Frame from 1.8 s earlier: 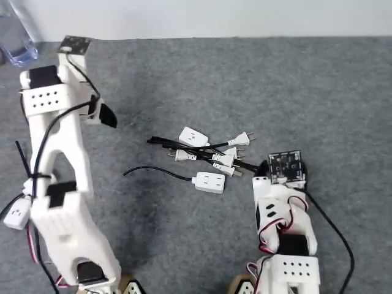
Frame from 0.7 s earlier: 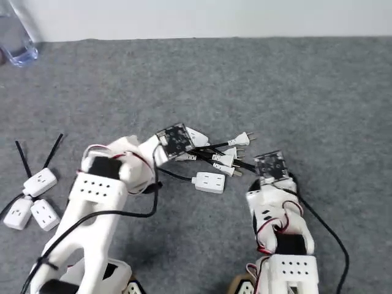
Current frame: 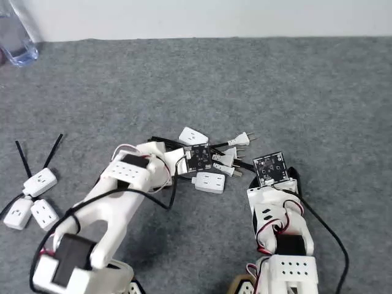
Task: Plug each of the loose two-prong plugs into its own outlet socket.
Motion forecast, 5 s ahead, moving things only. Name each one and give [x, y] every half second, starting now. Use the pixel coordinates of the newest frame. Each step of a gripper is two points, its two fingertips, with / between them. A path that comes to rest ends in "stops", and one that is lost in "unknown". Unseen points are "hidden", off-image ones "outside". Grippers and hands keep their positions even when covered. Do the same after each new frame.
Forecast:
white outlet socket with black cord: [191, 179] [191, 179] [191, 181] [189, 180] [130, 176] [71, 184] [38, 199] [45, 198] stops
left gripper: [144, 171]/[148, 192] [149, 165]/[151, 183] [153, 168]/[151, 182] [151, 173]/[150, 181] [94, 173]/[94, 181] [37, 186]/[39, 194] [3, 208]/[8, 219] [13, 206]/[28, 218] [39, 187]/[67, 185] [64, 168]/[106, 152] [77, 171]/[117, 162]
right gripper: [276, 171]/[291, 167] [276, 171]/[291, 167] [276, 171]/[291, 167] [274, 169]/[289, 164] [274, 169]/[289, 164] [274, 169]/[289, 164] [274, 169]/[289, 164] [274, 171]/[290, 165] [276, 175]/[291, 170] [277, 180]/[293, 175] [267, 173]/[285, 160]

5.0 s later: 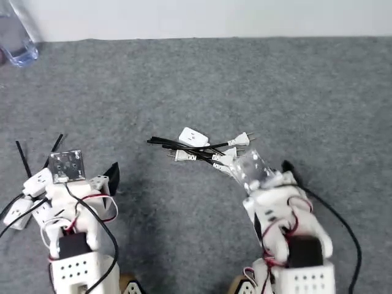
white outlet socket with black cord: [208, 146] [208, 146] hidden hidden hidden [238, 160] [246, 169] stops
white two-prong plug with black cord: [219, 145] [219, 145] [219, 145] [219, 145] [224, 149] [233, 150] [239, 146] stops
white two-prong plug with black cord: [207, 150] [207, 150] [207, 150] [207, 150] [218, 152] [248, 147] [287, 139] [312, 149] [337, 159] [353, 166] [353, 166]
white two-prong plug with black cord: [204, 153] [204, 153] [204, 153] [204, 153] [215, 155] [244, 148] [283, 139] [308, 150] [334, 160] [350, 167] [352, 169]
white two-prong plug with black cord: [208, 160] [208, 160] [208, 160] [208, 160] [219, 162] [234, 167] [241, 172] stops
white two-prong plug with black cord: [205, 158] [205, 158] [205, 158] [205, 158] [215, 162] [233, 169] [244, 175] stops
left gripper: [77, 171]/[117, 162] [78, 167]/[120, 159] [80, 165]/[122, 158] [80, 165]/[123, 159] [80, 165]/[123, 159] [80, 165]/[123, 159] [81, 165]/[123, 159] [83, 166]/[124, 159] stops
right gripper: [267, 173]/[285, 160] [240, 167]/[249, 150] [228, 166]/[232, 145] [225, 163]/[227, 148] [236, 161]/[237, 152] [268, 157]/[269, 150] [305, 153]/[308, 146] [324, 162]/[329, 153] [343, 171]/[349, 160] [330, 175]/[335, 162] [268, 171]/[269, 155]

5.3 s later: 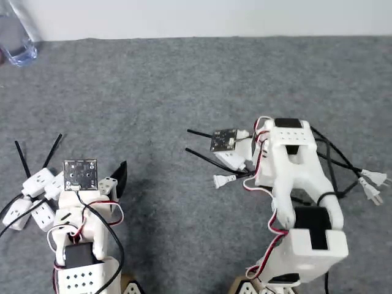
white two-prong plug with black cord: [239, 146] [239, 145] [239, 145] [239, 145] [239, 145] [239, 145] [239, 145] [239, 145] [239, 145] [247, 146] [271, 145]
white two-prong plug with black cord: [244, 175] [245, 173] [246, 172] [244, 172] [239, 172] [233, 175] stops
right gripper: [265, 173]/[265, 156] [273, 169]/[273, 154] [281, 166]/[282, 156] [283, 162]/[284, 156] [293, 164]/[295, 154] [304, 174]/[309, 158] [305, 169]/[310, 152] [282, 153]/[285, 137] [268, 151]/[269, 140] [274, 152]/[275, 145] [297, 155]/[299, 147]

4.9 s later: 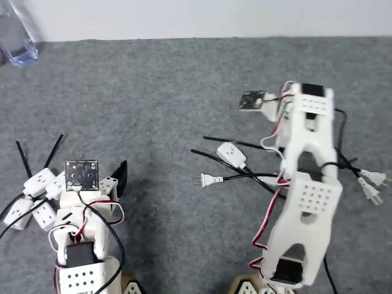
white two-prong plug with black cord: [257, 146] [325, 140] [348, 162] [347, 168] stops
white two-prong plug with black cord: [353, 166] [353, 166] [353, 166] [349, 174] stops
right gripper: [285, 154]/[286, 147] [347, 156]/[351, 149] [369, 180]/[374, 174] [367, 183]/[376, 170] [329, 171]/[336, 157] [293, 183]/[295, 168] [282, 194]/[281, 178] [278, 185]/[276, 170] [270, 180]/[267, 166] [265, 181]/[263, 169] [267, 180]/[266, 173]

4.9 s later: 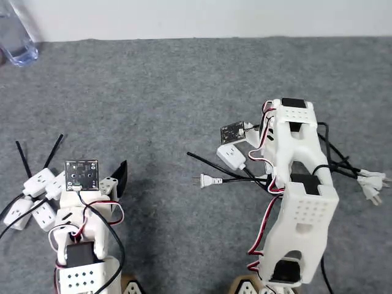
white outlet socket with black cord: [246, 170] [257, 173] [255, 158] [272, 149] [277, 153] stops
white two-prong plug with black cord: [242, 176] [254, 176] [268, 159] [341, 133] [379, 149] [385, 161] [382, 155] [372, 155] [346, 200] [341, 209] [341, 209]
white two-prong plug with black cord: [232, 180] [240, 183] [232, 172] [229, 163] stops
right gripper: [265, 182]/[263, 175] [279, 173]/[277, 167] [284, 157]/[284, 151] [343, 137]/[346, 130] [385, 154]/[386, 148] [389, 162]/[390, 155] [376, 153]/[380, 147] [371, 154]/[376, 147] [377, 186]/[387, 174] [335, 179]/[342, 165] [281, 164]/[283, 147]

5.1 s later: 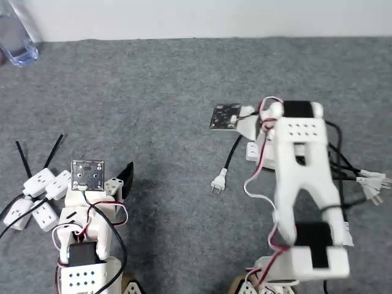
white outlet socket with black cord: [277, 154] [277, 154] [277, 153] [273, 165] [260, 172] [250, 177] [247, 179] stops
white two-prong plug with black cord: [229, 162] [229, 162] [229, 162] [229, 162] [228, 162] [221, 162] [219, 162] stops
right gripper: [270, 160]/[271, 143] [269, 160]/[268, 142] [268, 159]/[266, 141] [263, 165]/[258, 150] [247, 170]/[241, 155] [235, 178]/[229, 162] [229, 183]/[223, 166] [225, 186]/[217, 170] [233, 171]/[227, 156] [236, 162]/[228, 148] [235, 160]/[226, 147]

